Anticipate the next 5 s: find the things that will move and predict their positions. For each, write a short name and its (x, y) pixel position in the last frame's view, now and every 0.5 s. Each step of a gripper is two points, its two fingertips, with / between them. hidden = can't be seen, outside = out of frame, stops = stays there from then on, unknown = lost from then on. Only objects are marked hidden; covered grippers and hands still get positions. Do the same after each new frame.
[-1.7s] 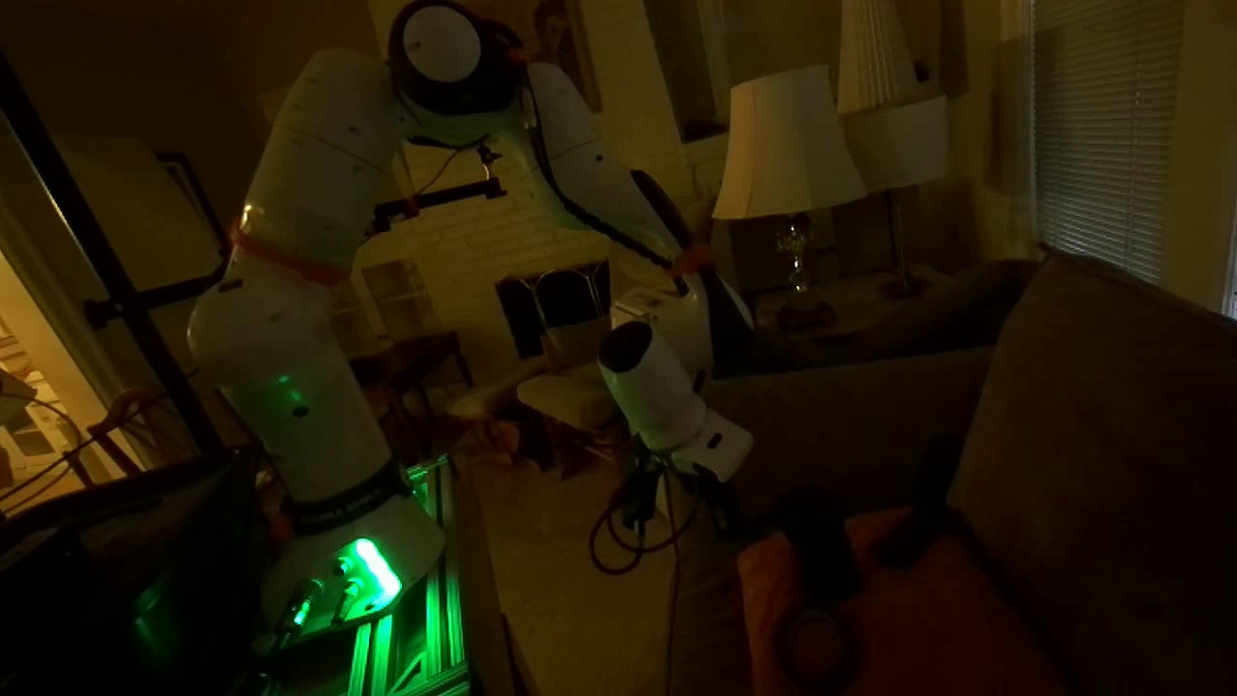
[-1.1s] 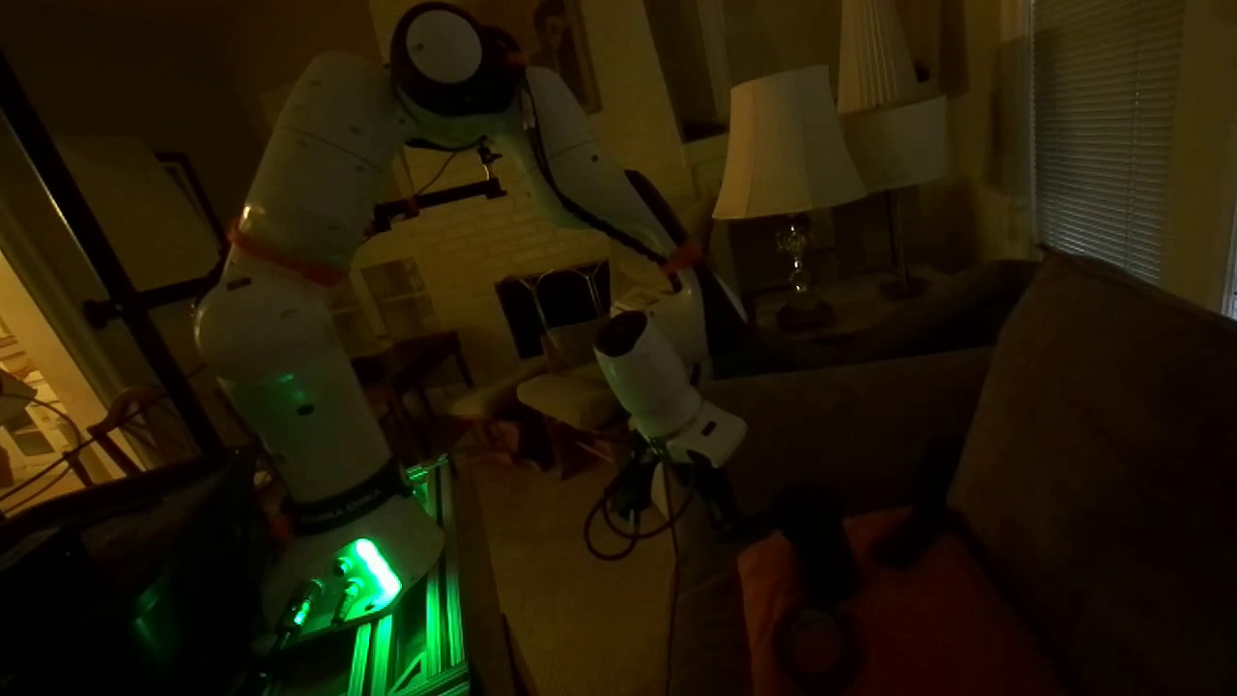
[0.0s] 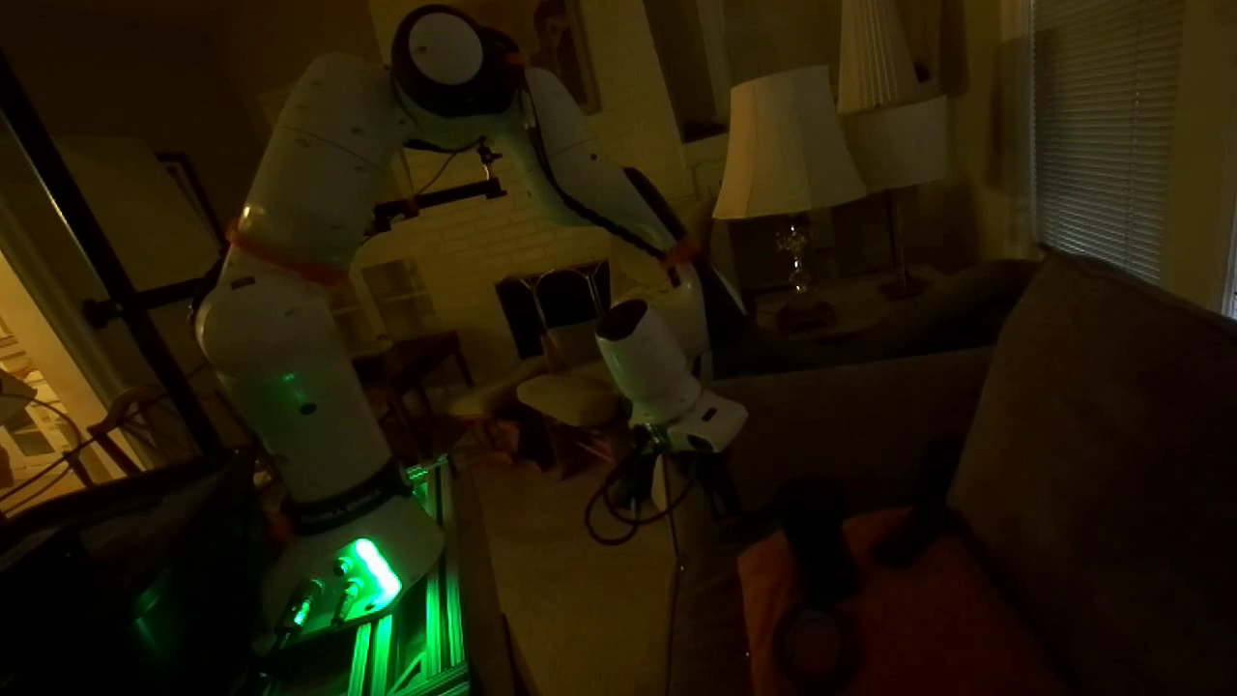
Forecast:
dark cup: (810, 507) (805, 507) (800, 507) (797, 508) (800, 503) (817, 494) (806, 531) (796, 486) (792, 466) (777, 401) (771, 352)
gripper: (742, 528)/(742, 525) (741, 530)/(740, 527) (733, 531)/(732, 529) (731, 534)/(731, 532) (734, 530)/(733, 528) (745, 515)/(744, 511) (723, 533)/(723, 529) (711, 479)/(710, 475) (709, 470)/(708, 465) (699, 406)/(698, 403) (677, 336)/(675, 333)

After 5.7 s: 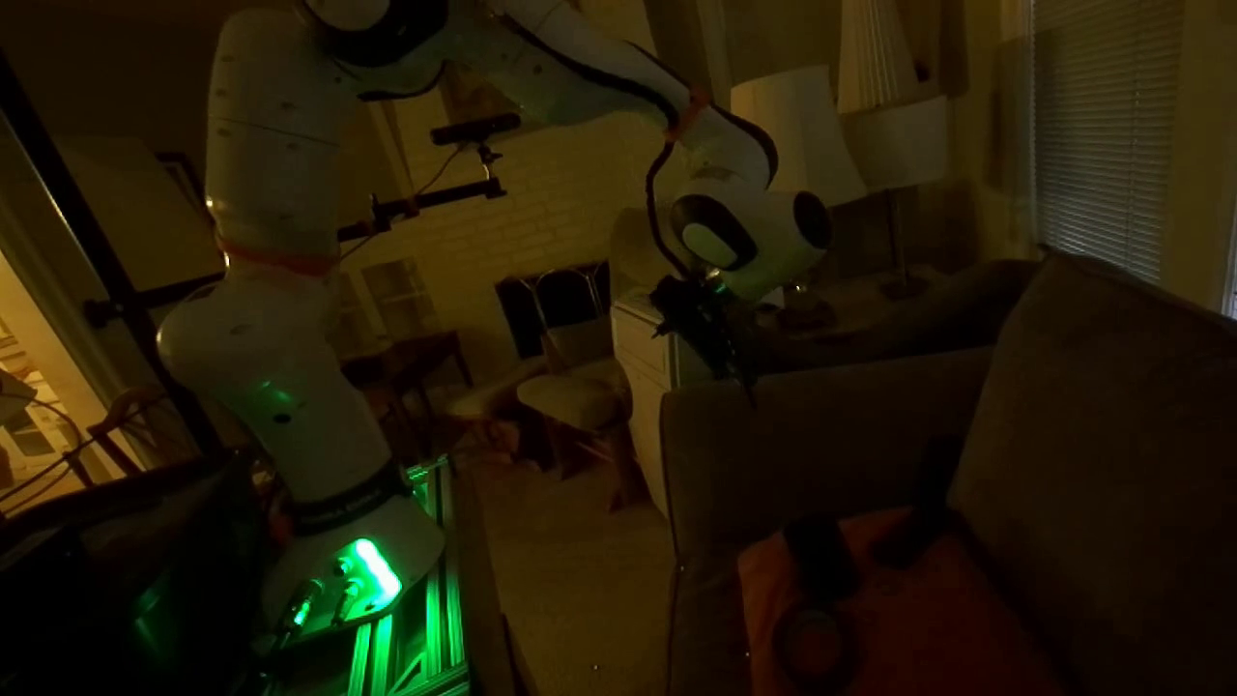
dark cup: hidden hidden hidden (912, 295) (920, 308) (930, 328) (937, 341) (950, 350) (948, 339) (943, 328) (940, 318)
gripper: (662, 333)/(660, 330) (666, 350)/(664, 348) (677, 353)/(675, 351) (683, 347)/(681, 344) (689, 323)/(688, 320) (697, 329)/(696, 326) (702, 337)/(701, 334) (710, 354)/(710, 351) (712, 362)/(711, 360) (702, 359)/(701, 357) (726, 372)/(725, 370)

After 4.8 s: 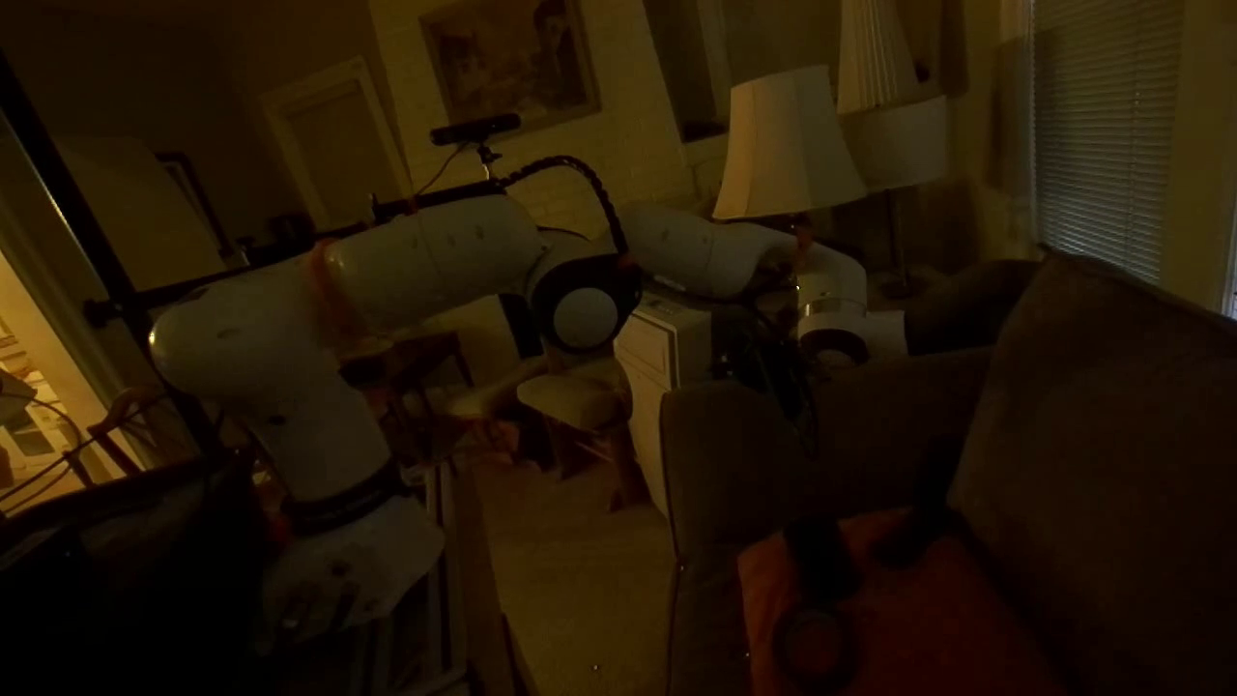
dark cup: (939, 323) (941, 311) (937, 307) (932, 309) (926, 312) (921, 313) (918, 312) (915, 310) stops

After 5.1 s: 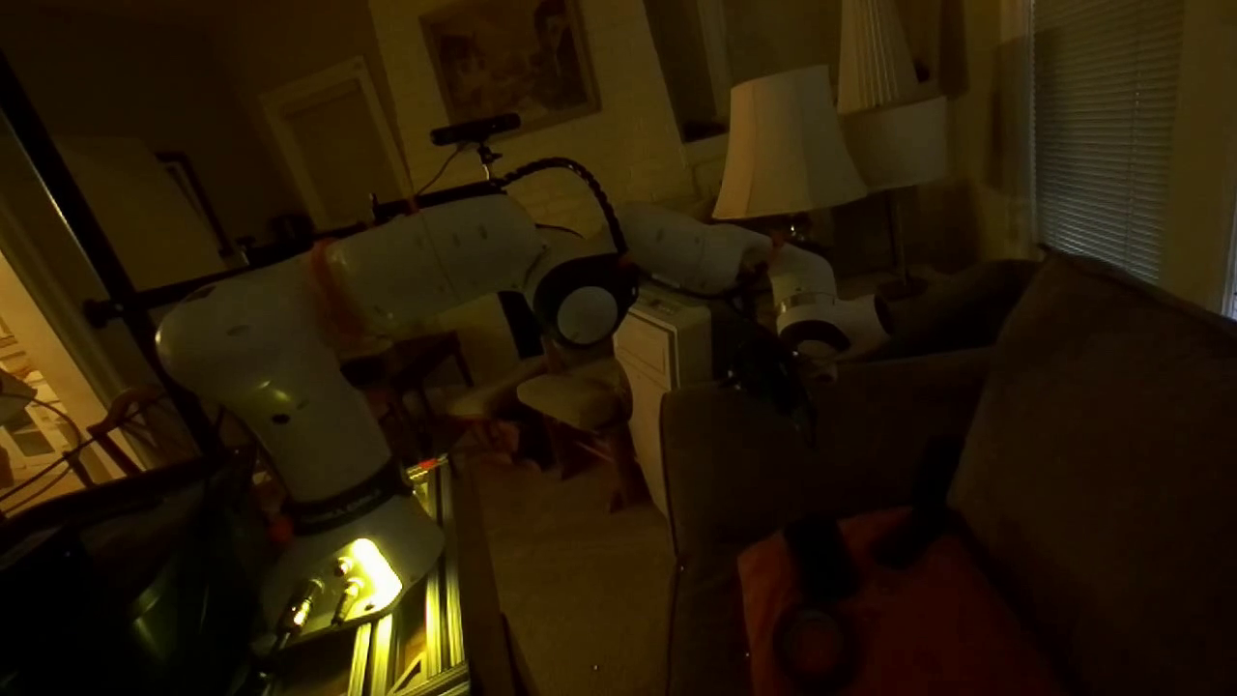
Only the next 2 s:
gripper: (726, 387)/(724, 385) (721, 383)/(719, 381) (723, 384)/(719, 379) (734, 392)/(723, 375) (750, 400)/(727, 365)

